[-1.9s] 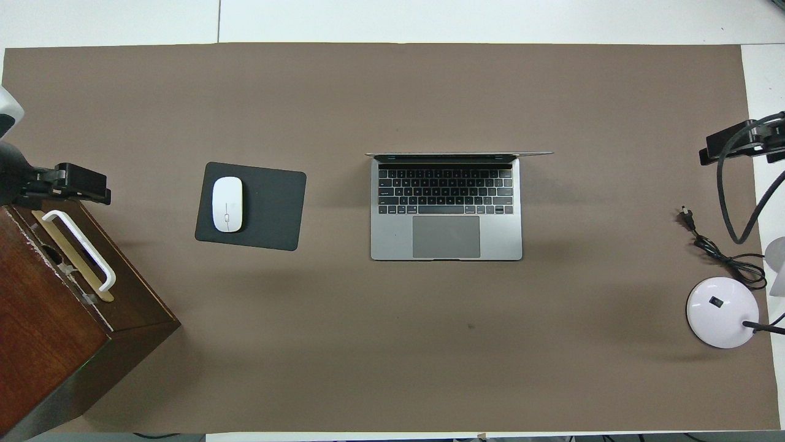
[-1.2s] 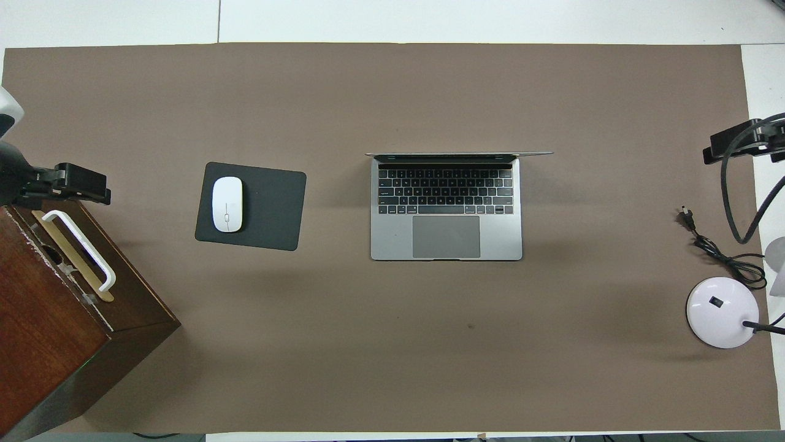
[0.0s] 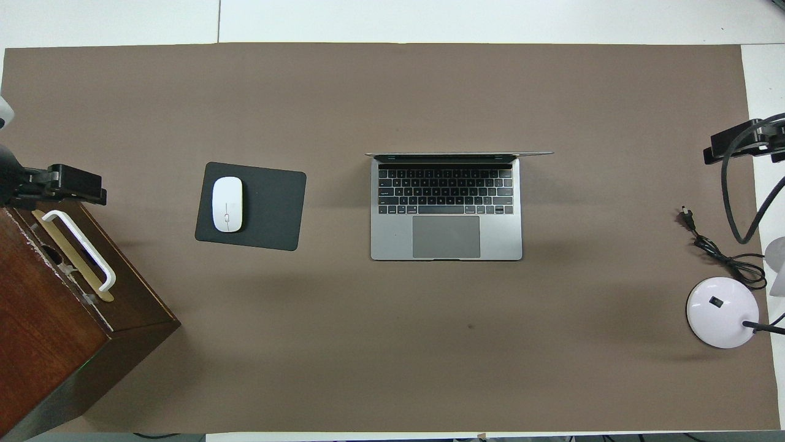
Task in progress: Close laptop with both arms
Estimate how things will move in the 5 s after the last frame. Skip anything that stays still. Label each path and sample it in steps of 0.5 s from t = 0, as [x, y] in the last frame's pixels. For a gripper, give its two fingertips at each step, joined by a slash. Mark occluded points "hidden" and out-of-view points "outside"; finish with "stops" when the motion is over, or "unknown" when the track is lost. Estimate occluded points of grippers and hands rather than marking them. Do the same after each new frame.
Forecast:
robot's left gripper: [98, 196]/[32, 202] [85, 202]/[59, 204] [72, 194]/[71, 194] [109, 191]/[108, 191] [188, 208]/[187, 208] [262, 245]/[261, 245] [305, 261]/[305, 261] [346, 265]/[345, 265] [367, 267]/[366, 267] [379, 258]/[379, 258] [383, 253]/[382, 253]
robot's right gripper: [772, 154]/[709, 156] [773, 153]/[709, 155] [773, 145]/[710, 146] [761, 136]/[705, 137] [721, 138]/[703, 138] [645, 125]/[644, 125] [571, 103]/[570, 103] [486, 110]/[486, 110] [461, 122]/[460, 122] [470, 129]/[470, 129] [476, 133]/[475, 133]

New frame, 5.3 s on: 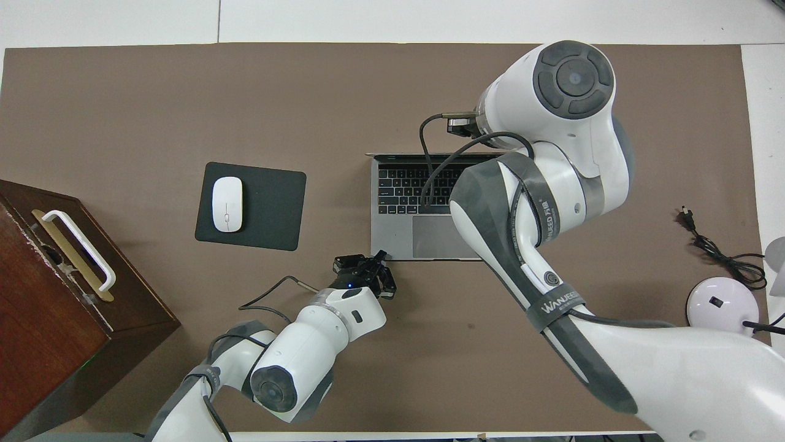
robot's right gripper: [476, 133]/[476, 133] [477, 134]/[477, 134] [487, 161]/[486, 161] [493, 179]/[492, 179] [487, 189]/[486, 188] [483, 195]/[483, 195] [481, 197]/[481, 197] [482, 198]/[482, 198] [522, 181]/[522, 181] [628, 159]/[628, 159] [714, 141]/[708, 143]

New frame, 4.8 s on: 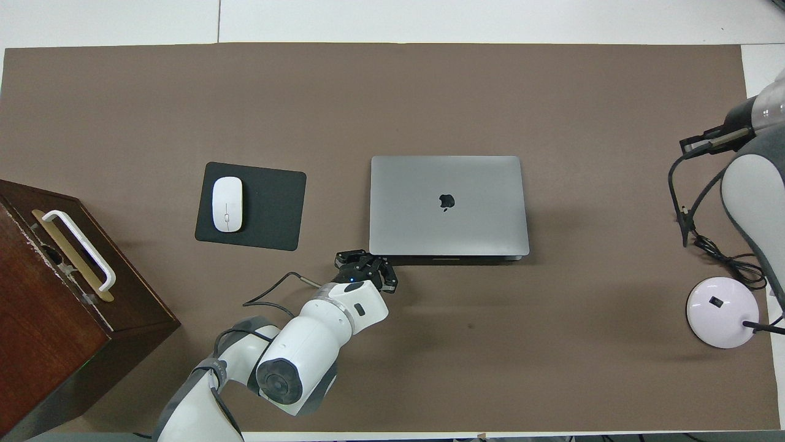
robot's left gripper: [385, 247]/[384, 247] [385, 251]/[384, 251] [381, 273]/[381, 273] [357, 305]/[357, 305] [299, 309]/[299, 309] [220, 287]/[219, 287] [159, 261]/[126, 263] [115, 235]/[51, 246] [100, 217]/[34, 229] [119, 214]/[57, 225] [114, 223]/[52, 231]
robot's right gripper: [688, 148]/[688, 148] [750, 143]/[716, 153] [775, 172]/[710, 181] outside/[736, 221] outside/[736, 226] outside/[729, 221] outside/[728, 222] stops

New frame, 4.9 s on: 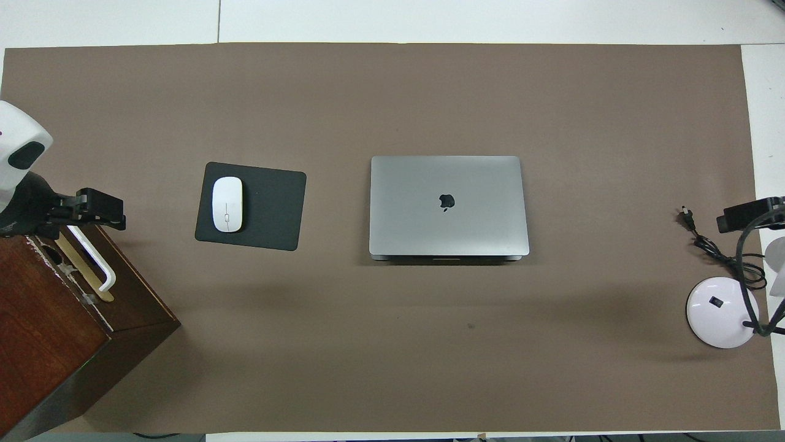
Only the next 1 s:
robot's left gripper: [118, 222]/[55, 231] [109, 223]/[46, 231] [108, 208]/[45, 211]

